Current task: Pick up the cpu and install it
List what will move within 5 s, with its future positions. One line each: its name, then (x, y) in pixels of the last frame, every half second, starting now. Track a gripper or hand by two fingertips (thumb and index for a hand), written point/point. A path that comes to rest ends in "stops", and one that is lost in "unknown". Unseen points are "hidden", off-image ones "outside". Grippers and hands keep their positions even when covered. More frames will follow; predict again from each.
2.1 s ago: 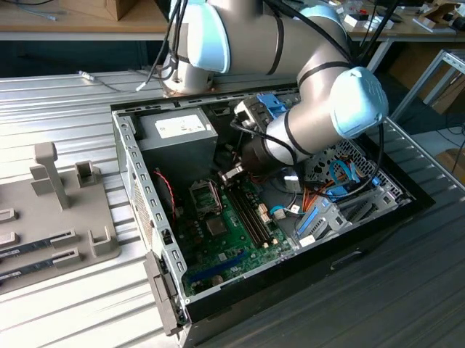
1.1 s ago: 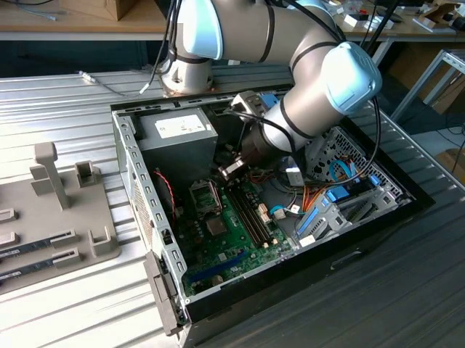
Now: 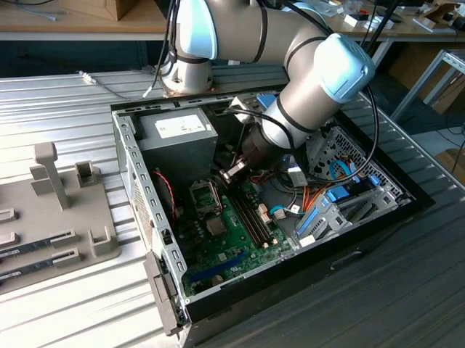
gripper: (224, 190)/(224, 190) (229, 190)/(229, 190) (228, 190)/(227, 190) (227, 190)/(227, 190) (224, 186)/(224, 186) (222, 184)/(222, 184) (221, 184)/(220, 184) (217, 182)/(217, 182) stops

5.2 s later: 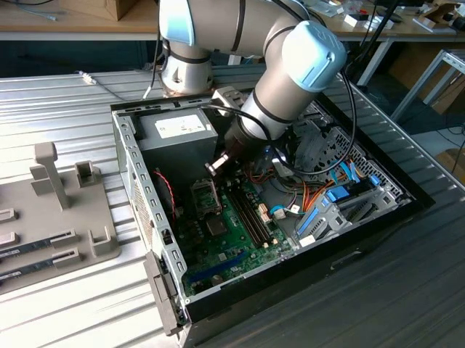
gripper: (214, 182)/(214, 182) (214, 181)/(214, 181) (214, 180)/(213, 180) (214, 178)/(213, 178) (214, 177)/(213, 177) (214, 178)/(214, 178) (214, 179)/(214, 179) (214, 178)/(213, 178) (213, 175)/(213, 175) (213, 171)/(212, 171) (213, 170)/(213, 170)

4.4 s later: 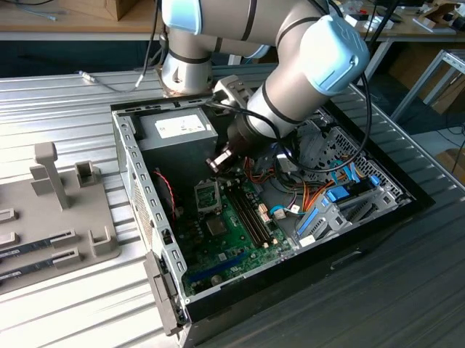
metal CPU socket load plate: (208, 197) (207, 197) (207, 197) (208, 198) (208, 198) (208, 198) (209, 198) (209, 200) (210, 206) (212, 213) (214, 220)
gripper: (213, 171)/(212, 171) (213, 170)/(212, 170) (213, 171)/(213, 171) (215, 174)/(215, 174) (216, 174)/(216, 175) (216, 173)/(216, 173) (216, 171)/(216, 171) (217, 172)/(216, 172) (219, 176)/(219, 176) (221, 180)/(221, 180) (222, 183)/(222, 183)

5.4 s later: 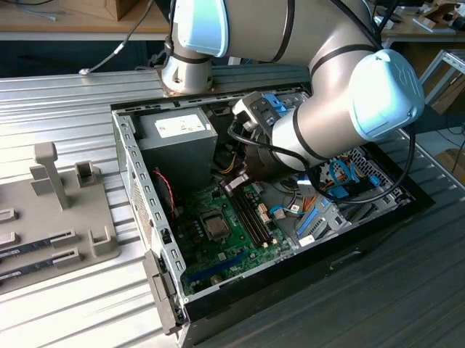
metal CPU socket lever: (222, 199) (222, 198) (222, 197) (222, 197) (222, 197) (222, 197) (222, 197) (222, 198) (223, 201) (225, 204) (226, 208)
gripper: (223, 184)/(222, 184) (223, 184)/(223, 184) (231, 182)/(231, 182) (223, 169)/(223, 170) (220, 174)/(220, 174) (219, 177)/(218, 177) (218, 180)/(218, 180) (220, 186)/(220, 186) (225, 196)/(224, 196) (228, 204)/(228, 205) (231, 213)/(230, 213)

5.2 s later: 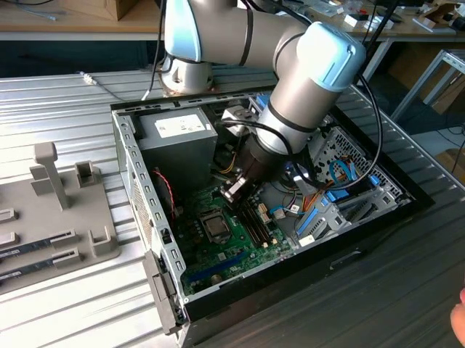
metal CPU socket lever: (226, 210) (226, 212) (227, 215) (227, 217) (228, 219) stops
human hand: (458, 307)/(463, 292) (458, 295)/(462, 276) (458, 283)/(462, 259) (458, 270)/(461, 242) (459, 276)/(462, 251) (460, 281)/(463, 259) (460, 286)/(463, 268) outside outside outside outside
gripper: (231, 215)/(231, 215) (233, 222)/(233, 222) (234, 227)/(234, 227) (235, 229)/(235, 229) (236, 230)/(236, 230) (238, 231)/(238, 231) (239, 230)/(239, 231) (240, 230)/(239, 230) (240, 226)/(240, 226) (237, 219)/(237, 220) (236, 211)/(236, 211)

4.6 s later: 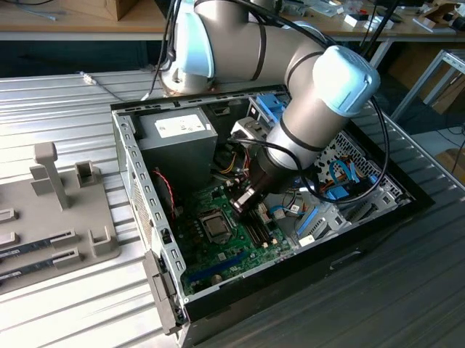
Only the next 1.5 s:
gripper: (236, 217)/(236, 217) (237, 210)/(237, 210) (238, 204)/(238, 204) (238, 198)/(238, 198)

